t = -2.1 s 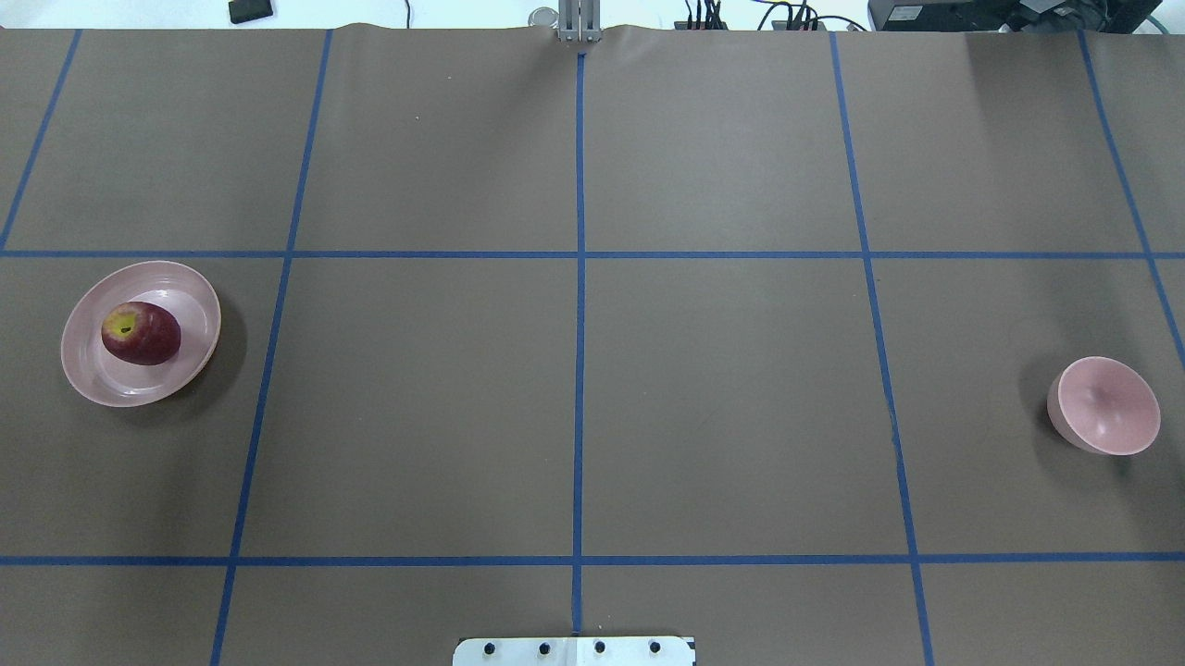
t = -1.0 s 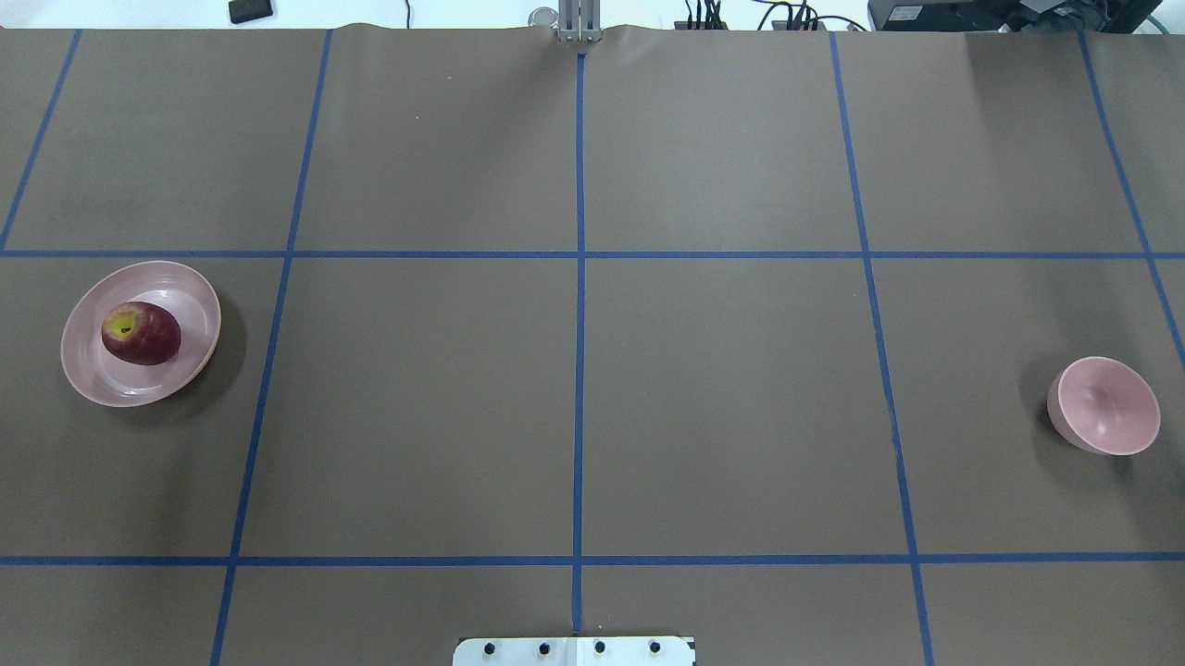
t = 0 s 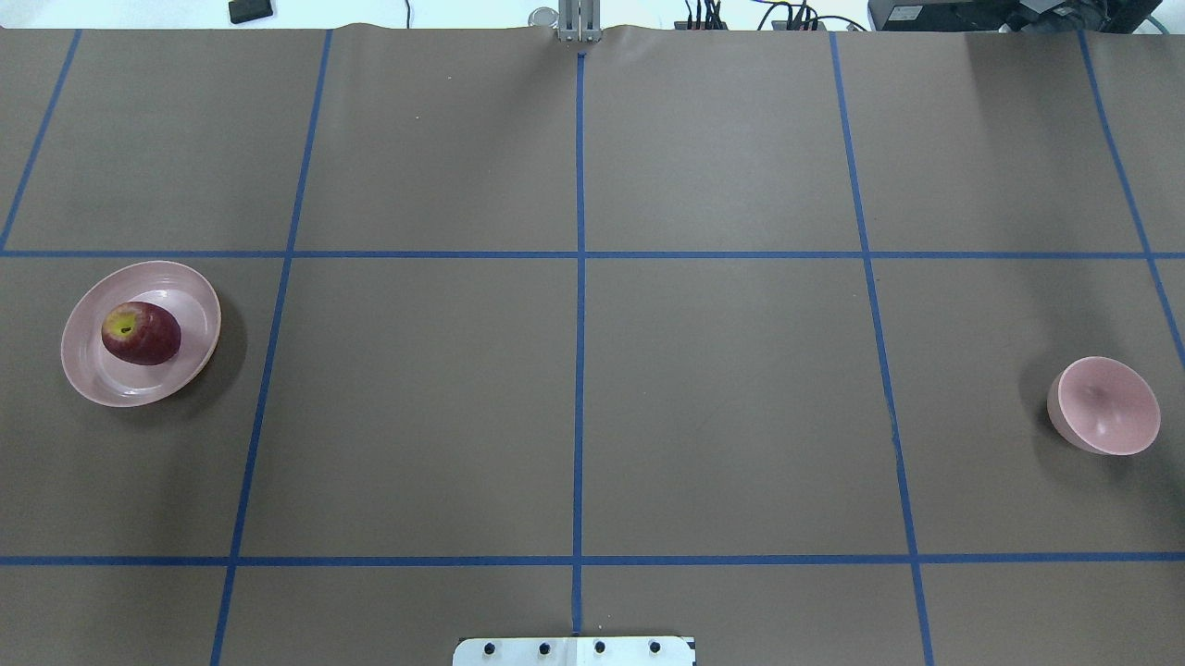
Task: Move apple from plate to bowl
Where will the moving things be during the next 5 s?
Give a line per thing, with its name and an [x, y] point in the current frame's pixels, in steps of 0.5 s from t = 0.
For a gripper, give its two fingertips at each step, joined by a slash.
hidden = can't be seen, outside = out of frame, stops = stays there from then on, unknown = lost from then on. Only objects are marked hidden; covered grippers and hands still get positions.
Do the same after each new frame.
pink bowl: [1104, 405] [1104, 405] [1104, 405] [1104, 405] [1104, 405] [1104, 405] [1098, 398] [1076, 366] [1035, 292] [952, 233] [888, 218]
robot's left gripper: outside outside outside outside outside outside outside outside outside outside [17, 265]/[95, 255]
robot's right gripper: outside outside outside [1155, 387]/outside [1120, 393]/[1172, 383] [1110, 409]/[1159, 399] [1120, 406]/[1126, 405] [1103, 365]/[1105, 365] [1063, 302]/[1065, 303] [985, 250]/[988, 250] [915, 214]/[918, 214]

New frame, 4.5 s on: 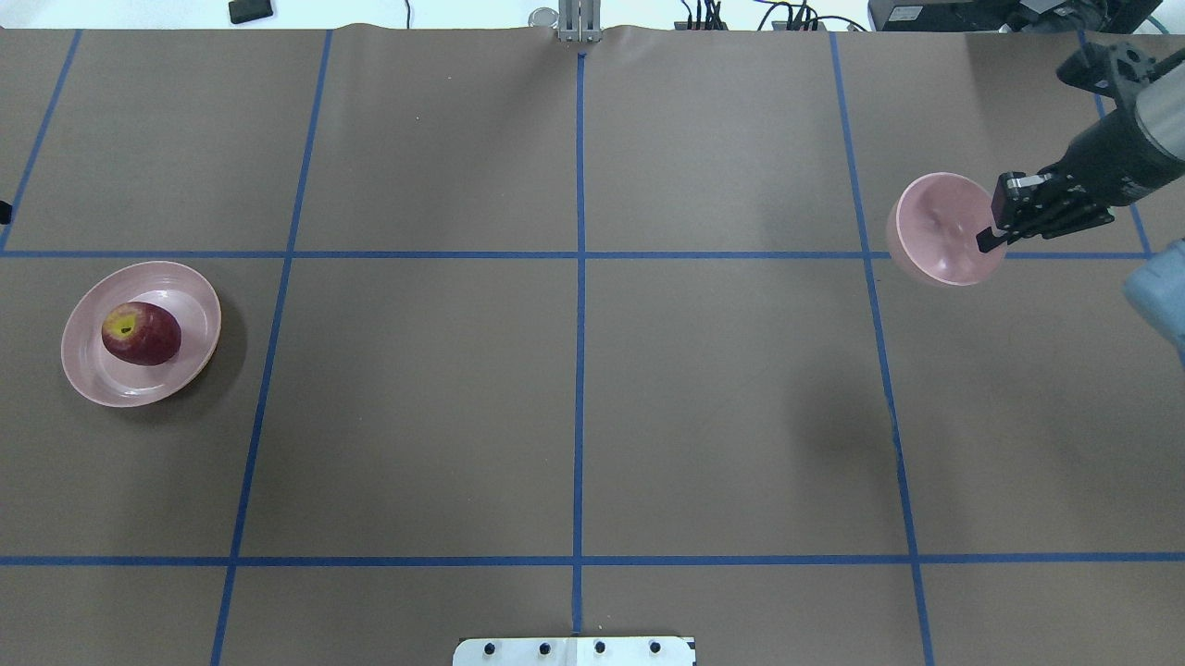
red apple: [141, 333] [141, 333] [141, 333] [141, 333] [141, 333] [141, 333] [141, 333] [132, 330] [134, 308] [182, 260] [213, 236]
pink bowl: [946, 229] [884, 217] [822, 205] [796, 211] [783, 224] [759, 239] [732, 250] [716, 249] [677, 248] [612, 267] [580, 287]
robot's left gripper: outside/[3, 219] [23, 267]/[100, 258] [69, 294]/[142, 286] [105, 298]/[172, 287] [114, 310]/[181, 301] [114, 323]/[181, 315] [113, 339]/[181, 332] [117, 352]/[175, 346] [105, 321]/[170, 312] [158, 271]/[227, 260] [194, 244]/[263, 233]
robot's right gripper: [980, 246]/[982, 246] [911, 213]/[914, 214] [860, 220]/[863, 220] [840, 226]/[843, 226] [830, 238]/[834, 238] [808, 256]/[812, 257] [779, 269]/[782, 269] [767, 264]/[770, 265] [725, 263]/[729, 263] [653, 274]/[656, 274] [620, 299]/[623, 299]

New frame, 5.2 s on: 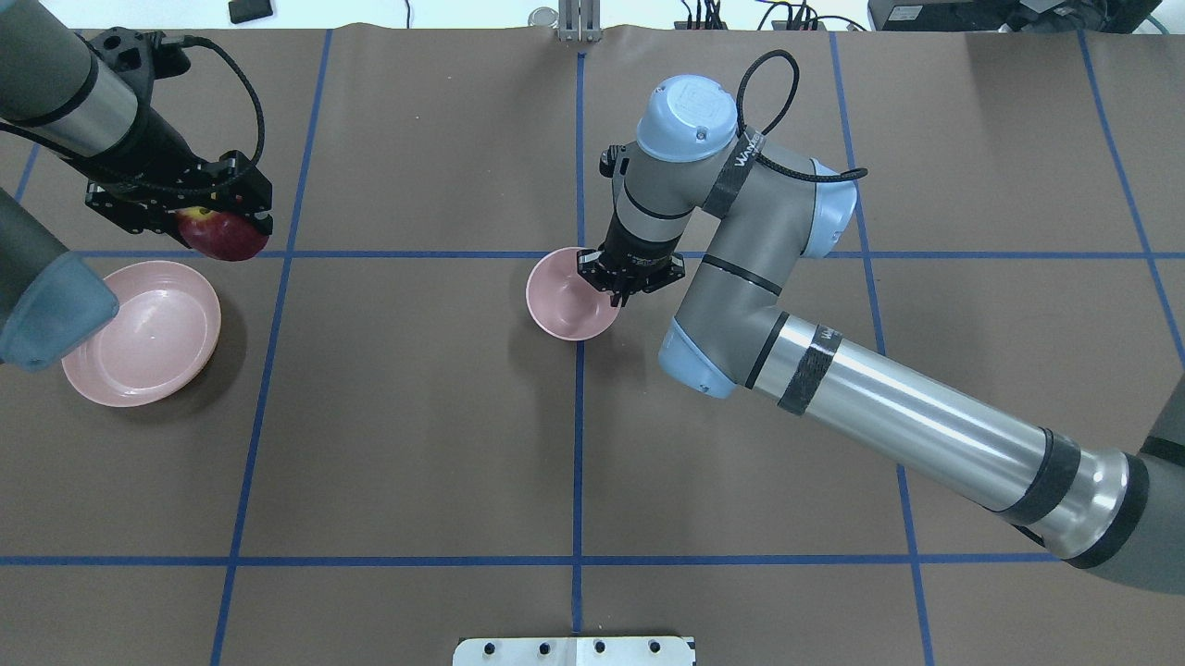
red apple: [222, 229] [237, 230] [337, 234] [456, 237] [549, 258] [572, 287] stops
robot's left gripper: [197, 242]/[266, 231] [200, 242]/[268, 231] [289, 241]/[356, 224] [428, 255]/[491, 233] [521, 275]/[580, 255] [546, 304]/[601, 287] [549, 306]/[605, 288] [539, 289]/[605, 268] [399, 214]/[478, 207] [133, 192]/[217, 202] outside
robot's right gripper: [617, 300]/[620, 300] [609, 295]/[627, 295] [616, 221]/[683, 231] [732, 169]/[801, 185] [888, 159]/[956, 161] [939, 159]/[1009, 159] [946, 156]/[1016, 157] [956, 154]/[1027, 156] [1020, 154]/[1093, 155] [1133, 192]/outside outside

